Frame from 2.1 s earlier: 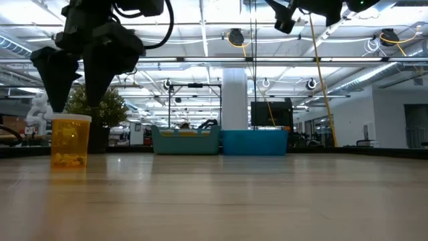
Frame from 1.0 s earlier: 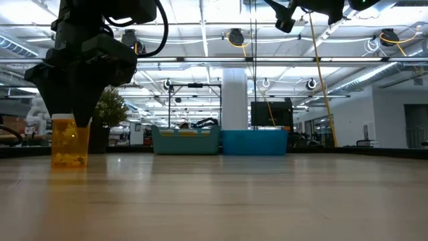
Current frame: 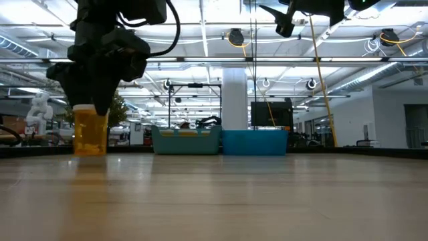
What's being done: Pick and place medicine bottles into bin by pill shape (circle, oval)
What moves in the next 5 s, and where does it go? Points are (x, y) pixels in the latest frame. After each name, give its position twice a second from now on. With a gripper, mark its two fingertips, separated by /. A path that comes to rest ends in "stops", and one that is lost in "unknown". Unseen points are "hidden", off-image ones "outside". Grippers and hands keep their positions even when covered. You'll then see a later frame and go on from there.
amber pill bottle with white cap: (90, 131) (104, 130) (114, 130) (136, 115) (160, 91) (171, 76) (187, 77) (196, 96) (205, 114) (205, 114) (204, 124)
robot's left gripper: (82, 122)/(100, 116) (96, 122)/(114, 117) (107, 123)/(123, 118) (123, 122)/(135, 116) (158, 85)/(168, 78) (163, 73)/(171, 67) (186, 74)/(194, 68) (196, 98)/(205, 93) (200, 108)/(209, 106) (200, 108)/(210, 106) (200, 116)/(210, 114)
robot's right gripper: outside/(260, 4) outside/(260, 6) outside/(260, 6) outside/(260, 7) outside/(259, 12) stops

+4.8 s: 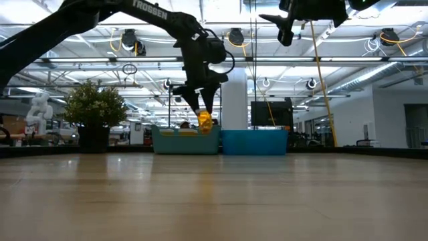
amber pill bottle with white cap: (204, 120) (204, 129) (203, 135) hidden hidden hidden hidden hidden hidden hidden hidden
robot's left gripper: (199, 115)/(210, 113) (200, 125)/(211, 123) (199, 130)/(210, 129) (198, 134)/(209, 133) (198, 129)/(210, 128) (195, 109)/(207, 106) (197, 81)/(207, 77) (190, 53)/(196, 50) (172, 52)/(172, 52) (174, 52)/(174, 52) (178, 66)/(178, 66)
robot's right gripper: outside/(258, 14) (261, 0)/(258, 14) (261, 3)/(259, 16) (261, 4)/(259, 17) (261, 4)/(259, 17) (262, 4)/(259, 16) (262, 4)/(259, 16) (260, 10)/(260, 11) (264, 10)/(264, 10) (276, 6)/(276, 6) (298, 4)/(298, 4)

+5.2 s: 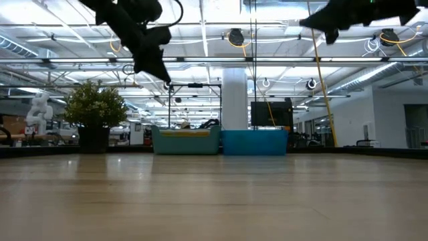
robot's left gripper: (171, 82)/(171, 81) (164, 88)/(164, 88) (140, 109)/(140, 109) (126, 99)/(126, 99) (122, 82)/(122, 82) (122, 82)/(122, 81) (121, 80)/(121, 80) (108, 67)/(108, 67) (106, 60)/(106, 60) (109, 62)/(109, 62) (103, 63)/(103, 63)
robot's right gripper: (299, 19)/(299, 19) (303, 42)/(303, 42) (311, 58)/(311, 58) (317, 50)/(317, 50) (325, 37)/(325, 37) (333, 38)/(333, 38) (336, 50)/(336, 50) (333, 69)/(333, 69) stops

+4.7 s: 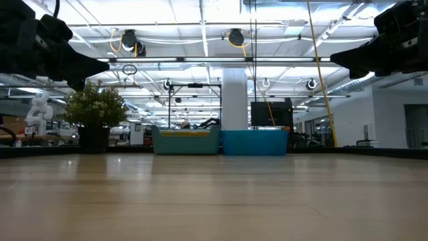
robot's left gripper: (108, 68)/(108, 68) (101, 60)/(101, 60) (99, 56)/(99, 56) (100, 54)/(98, 53) stops

